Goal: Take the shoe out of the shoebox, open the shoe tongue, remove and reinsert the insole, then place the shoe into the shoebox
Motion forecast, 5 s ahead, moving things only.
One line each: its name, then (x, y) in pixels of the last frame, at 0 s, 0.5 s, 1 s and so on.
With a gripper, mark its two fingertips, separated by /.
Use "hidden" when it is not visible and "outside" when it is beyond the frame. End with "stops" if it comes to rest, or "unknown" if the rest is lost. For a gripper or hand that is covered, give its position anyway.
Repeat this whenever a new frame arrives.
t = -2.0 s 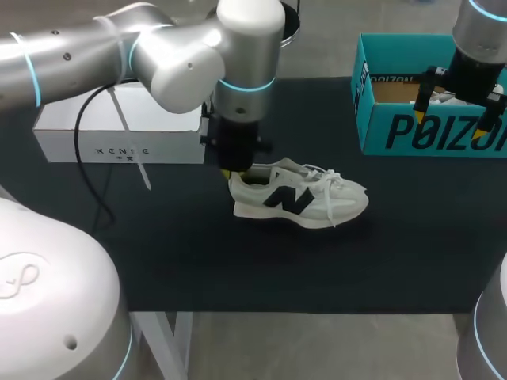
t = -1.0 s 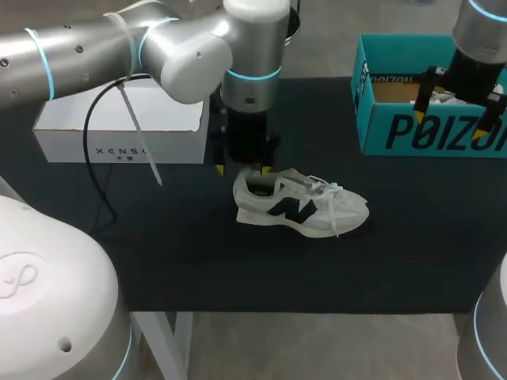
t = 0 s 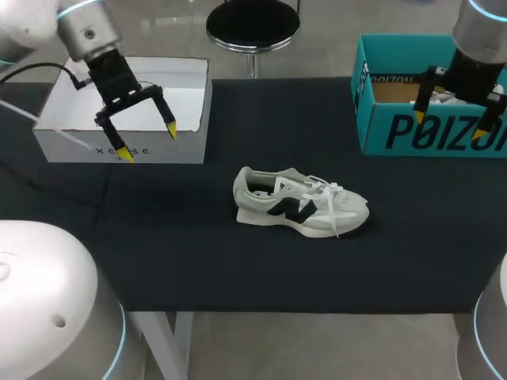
robot's left gripper: (172, 141)/(135, 161) (180, 165)/(152, 194) (200, 183)/(183, 217) (218, 179)/(206, 213) (235, 179)/(222, 210) (245, 184)/(230, 214) (248, 187)/(235, 216) (246, 192)/(232, 221) (244, 196)/(233, 225) (246, 198)/(237, 228) (248, 200)/(242, 230)

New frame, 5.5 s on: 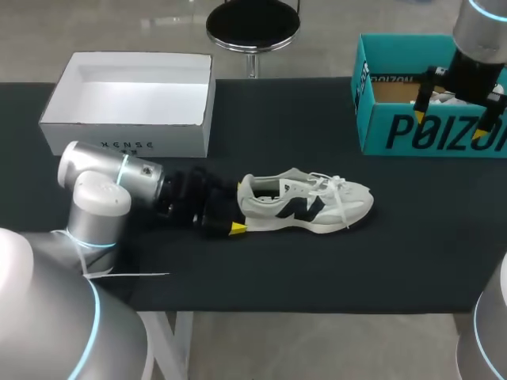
robot's right gripper: (422, 121)/(469, 135) (422, 121)/(469, 135) (422, 121)/(469, 135) (422, 121)/(469, 135) (422, 121)/(469, 135) (401, 134)/(449, 145) (346, 148)/(392, 154) (325, 148)/(368, 149) (295, 160)/(336, 159) (275, 173)/(314, 169) (273, 183)/(311, 178)

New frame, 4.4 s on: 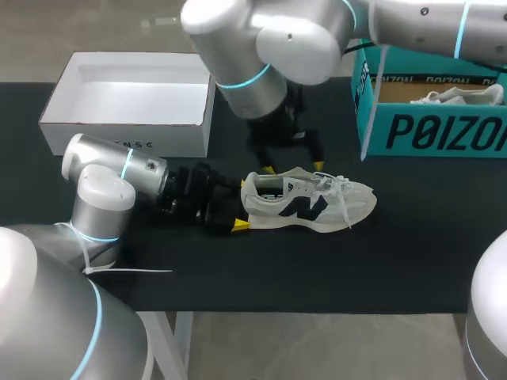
robot's right gripper: (278, 172)/(317, 169) (273, 182)/(311, 177) (272, 186)/(309, 180) (272, 190)/(308, 184) (285, 189)/(300, 187) (303, 180)/(306, 179) (305, 182)/(308, 181) (302, 186)/(304, 186) (293, 188)/(310, 187) (283, 180)/(320, 176) (280, 180)/(317, 172)

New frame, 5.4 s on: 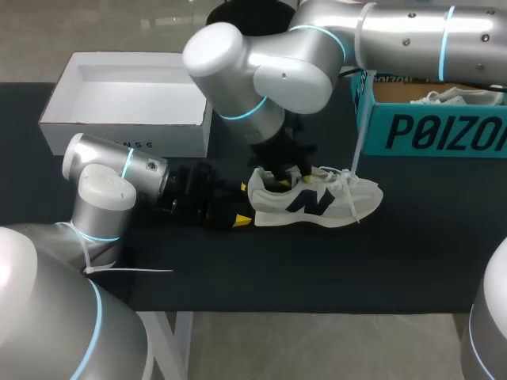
robot's right gripper: (292, 184)/(307, 181) (300, 179)/(303, 179) (301, 180)/(303, 180) (292, 182)/(311, 178) (292, 179)/(310, 175) (297, 177)/(305, 175) (302, 173)/(310, 171) (312, 168)/(313, 167) (323, 162)/(325, 162) (340, 160)/(341, 160) (350, 155)/(351, 155)

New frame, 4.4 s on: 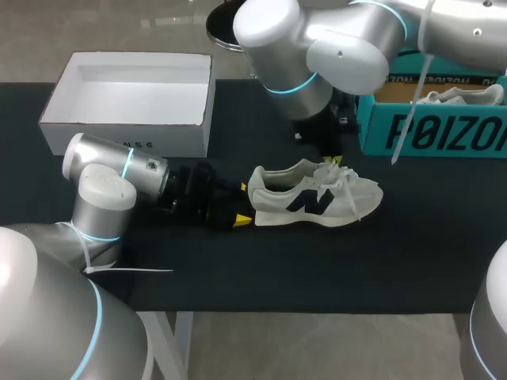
robot's right gripper: (336, 160)/(337, 160) (349, 157)/(350, 157) (358, 156)/(360, 157) (345, 149)/(363, 152) (296, 135)/(339, 132) (272, 166)/(310, 146) (276, 175)/(298, 145) (276, 200)/(278, 164) (291, 191)/(292, 181) (287, 175)/(287, 175) (287, 177)/(287, 176)

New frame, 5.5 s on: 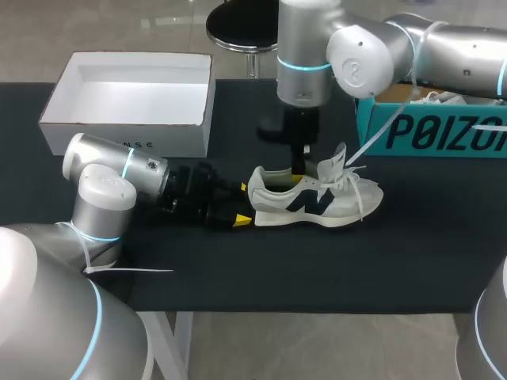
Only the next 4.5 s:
robot's right gripper: (298, 182)/(298, 182) (300, 178)/(300, 178) (298, 187)/(298, 181) (300, 194)/(300, 188) (296, 206)/(296, 199) (296, 204)/(296, 203) (296, 203)/(296, 203) (303, 195)/(303, 194) (306, 188)/(306, 188) (304, 174)/(304, 174)

